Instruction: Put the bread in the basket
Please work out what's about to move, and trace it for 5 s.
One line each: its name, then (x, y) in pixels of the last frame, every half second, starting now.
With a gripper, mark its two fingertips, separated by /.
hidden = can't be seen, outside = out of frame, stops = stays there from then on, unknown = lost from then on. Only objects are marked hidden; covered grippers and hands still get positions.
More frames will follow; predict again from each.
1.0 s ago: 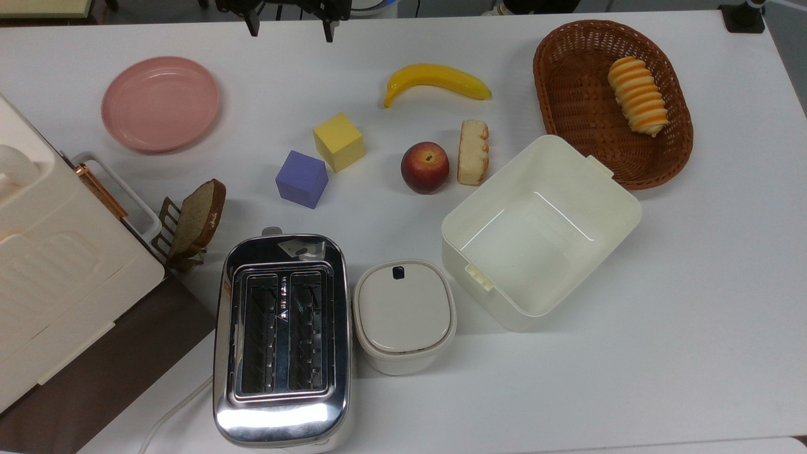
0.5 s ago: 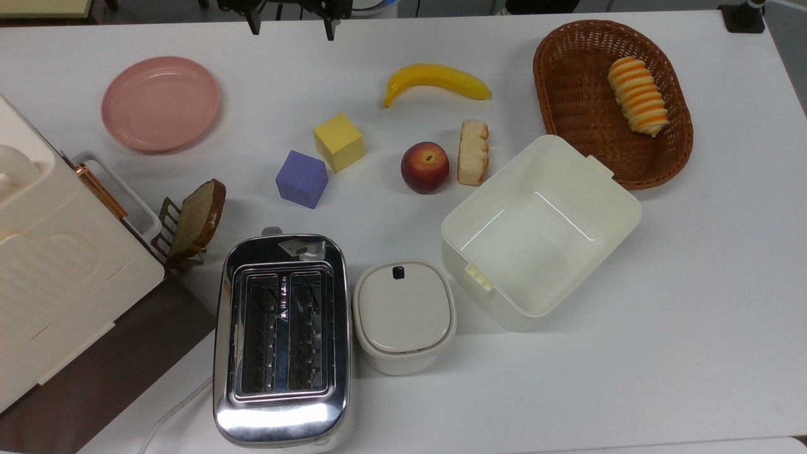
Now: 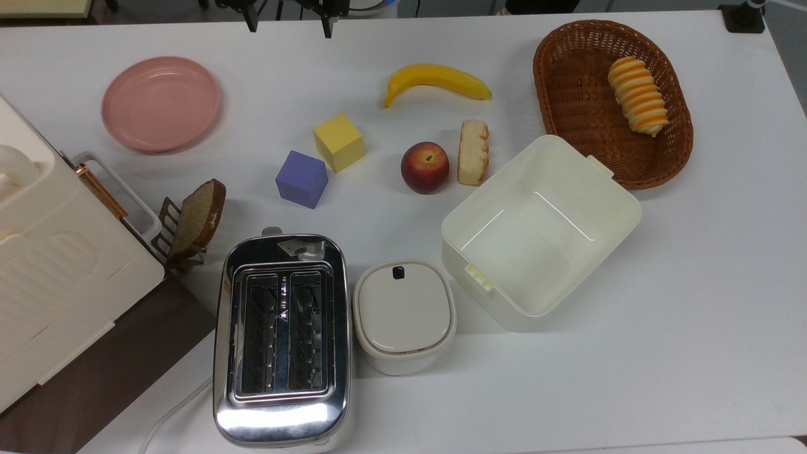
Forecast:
pale bread piece with golden crust: (473, 153) (473, 153) (473, 153) (473, 153) (473, 153) (473, 153) (473, 153) (473, 153) (473, 152) (473, 152) (479, 114)
gripper: (258, 25)/(325, 32) (257, 25)/(324, 32) (257, 25)/(324, 31) (257, 24)/(324, 31) (259, 19)/(326, 26) (291, 25)/(356, 26) (335, 41)/(396, 38) (428, 93)/(485, 102) (455, 124)/(504, 133) (464, 127)/(492, 132) (467, 86)/(477, 87)

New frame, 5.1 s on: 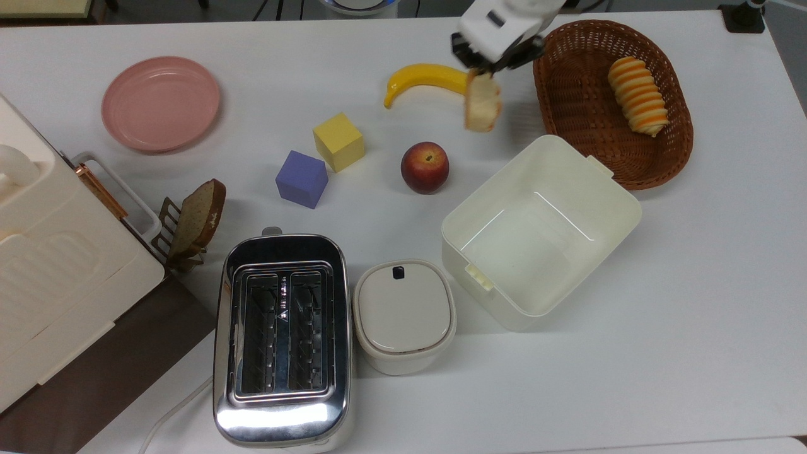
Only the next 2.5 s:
pale bread piece with golden crust: (482, 100) (583, 59) (590, 50) (611, 40) stops
gripper: (483, 73)/(490, 74) (582, 33)/(592, 33) (574, 48)/(622, 51) (476, 29)/(538, 38) (311, 4)/(379, 10) (269, 0)/(337, 7)

